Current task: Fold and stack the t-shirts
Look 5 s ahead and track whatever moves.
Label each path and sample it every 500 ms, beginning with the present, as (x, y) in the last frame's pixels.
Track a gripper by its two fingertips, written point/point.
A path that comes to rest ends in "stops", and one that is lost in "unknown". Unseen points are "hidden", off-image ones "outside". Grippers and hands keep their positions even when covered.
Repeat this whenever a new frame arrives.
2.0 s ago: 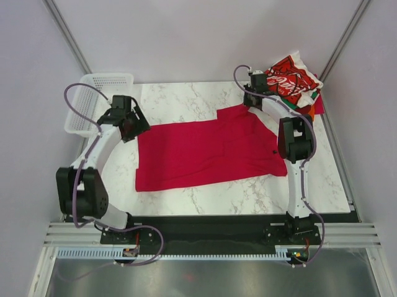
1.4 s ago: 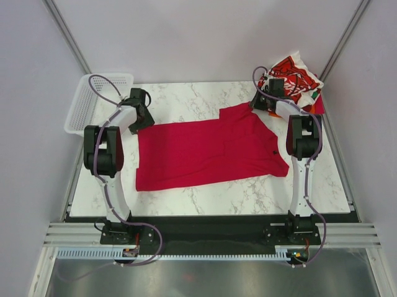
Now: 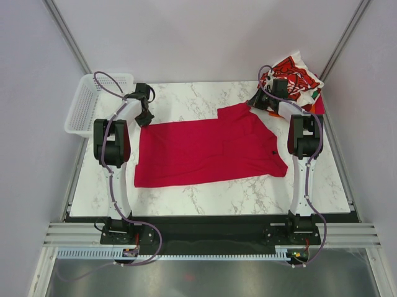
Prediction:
crimson t-shirt: (210, 150) (210, 150) (210, 150) (212, 157) (212, 160) (212, 161) (212, 161) (203, 157) (201, 158) stops
robot's left gripper: (146, 126)/(146, 126) (148, 127)/(148, 127) (149, 131)/(149, 131) (146, 143)/(146, 143) (145, 150)/(145, 150) (127, 161)/(142, 156) (139, 160)/(152, 157) (146, 168)/(157, 167) (190, 202)/(204, 203) (192, 182)/(208, 181) (163, 163)/(179, 162)
robot's right gripper: (248, 104)/(248, 104) (244, 103)/(244, 103) (247, 96)/(247, 96) (259, 121)/(259, 121) (268, 138)/(268, 138) (269, 151)/(286, 160) (257, 152)/(273, 160) (238, 133)/(254, 140) (199, 94)/(212, 98) (205, 84)/(219, 86) (177, 119)/(189, 119)

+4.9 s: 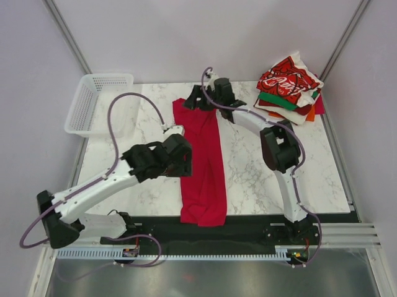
crimson t-shirt: (201, 160) (199, 154) (198, 150) stops
robot's left gripper: (175, 169)/(191, 169) (145, 167)/(162, 167) (141, 166)/(159, 167) (139, 166)/(157, 165) (133, 168)/(150, 167) (131, 168)/(148, 167) (131, 168)/(148, 167) (132, 168)/(148, 167) (133, 168)/(150, 167) (141, 170)/(158, 170) (172, 189)/(188, 190)
robot's right gripper: (184, 105)/(196, 105) (179, 110)/(191, 111) (179, 103)/(189, 104) (178, 100)/(190, 100) (183, 173)/(192, 168) (184, 194)/(197, 187) (180, 194)/(192, 187) (189, 192)/(189, 191) (202, 197)/(204, 196) (211, 204)/(230, 197) (223, 198)/(237, 196)

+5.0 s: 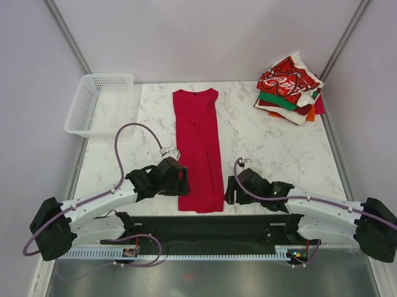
crimson t-shirt: (198, 151) (198, 151) (198, 151) (197, 155) (196, 148) (195, 137) (195, 134) stops
robot's left gripper: (174, 190)/(189, 190) (175, 204)/(188, 202) (181, 204)/(185, 203) (180, 210)/(180, 210) (178, 193)/(178, 193) (179, 157)/(179, 157) (177, 142)/(177, 142) (175, 125)/(184, 123) (165, 133)/(175, 131) (169, 168)/(179, 164) (171, 171)/(179, 167)
robot's right gripper: (224, 198)/(237, 197) (218, 208)/(225, 209) (221, 209)/(223, 209) (224, 211)/(224, 211) (215, 189)/(215, 189) (214, 152)/(214, 152) (214, 133)/(214, 133) (206, 119)/(221, 122) (215, 123)/(231, 126) (217, 163)/(231, 168) (217, 163)/(226, 166)

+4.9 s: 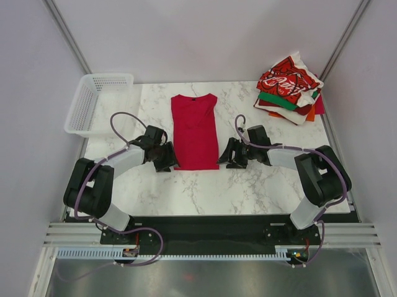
crimson t-shirt: (195, 132) (195, 132) (195, 132) (193, 140) (191, 146) (190, 146) (190, 141) (190, 139) (190, 139) (189, 139) (184, 142)
robot's left gripper: (171, 170)/(180, 166) (172, 171)/(179, 168) (176, 168)/(177, 167) (176, 172)/(176, 172) (173, 183)/(173, 183) (167, 154)/(167, 154) (170, 124)/(170, 124) (164, 111)/(178, 104) (144, 130)/(161, 125) (139, 151)/(155, 147) (137, 149)/(153, 145)
robot's right gripper: (217, 162)/(227, 166) (213, 165)/(220, 168) (215, 167)/(217, 168) (213, 173)/(213, 173) (214, 184)/(214, 184) (213, 152)/(213, 152) (212, 127)/(212, 127) (216, 97)/(231, 104) (213, 136)/(227, 142) (208, 122)/(217, 128) (201, 130)/(201, 130)

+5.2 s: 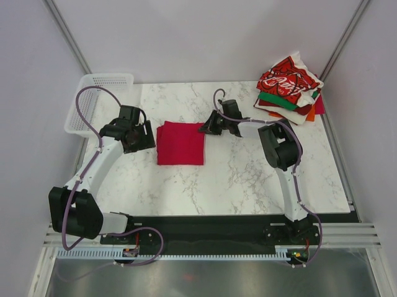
crimson t-shirt: (181, 144) (203, 124) (230, 93) (259, 73) (288, 74) (289, 74) (286, 74) (287, 76) stops
robot's left gripper: (137, 150)/(153, 146) (136, 149)/(152, 145) (137, 149)/(152, 145) (139, 151)/(155, 148) (140, 151)/(156, 149) (141, 151)/(157, 149) (141, 151)/(157, 149) (142, 152)/(158, 151) (142, 152)/(158, 151) (142, 148)/(157, 146) (130, 138)/(149, 137)
robot's right gripper: (201, 131)/(201, 131) (217, 108)/(217, 108) (231, 75)/(231, 75) (290, 48)/(290, 48) (305, 80)/(312, 95) (320, 44)/(326, 53) (281, 77)/(281, 77) (290, 95)/(290, 95) (306, 98)/(309, 103) (309, 91)/(325, 104) (266, 125)/(285, 133)

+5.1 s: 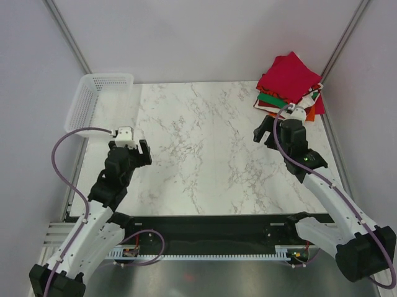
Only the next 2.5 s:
robot's left gripper: (130, 148)/(148, 147) (128, 152)/(146, 149) (135, 144)/(153, 145) (134, 140)/(153, 141) stops
robot's right gripper: (256, 131)/(276, 136) (249, 139)/(269, 143) (250, 138)/(270, 142) (256, 136)/(277, 136) (274, 150)/(294, 153) (273, 141)/(293, 144)

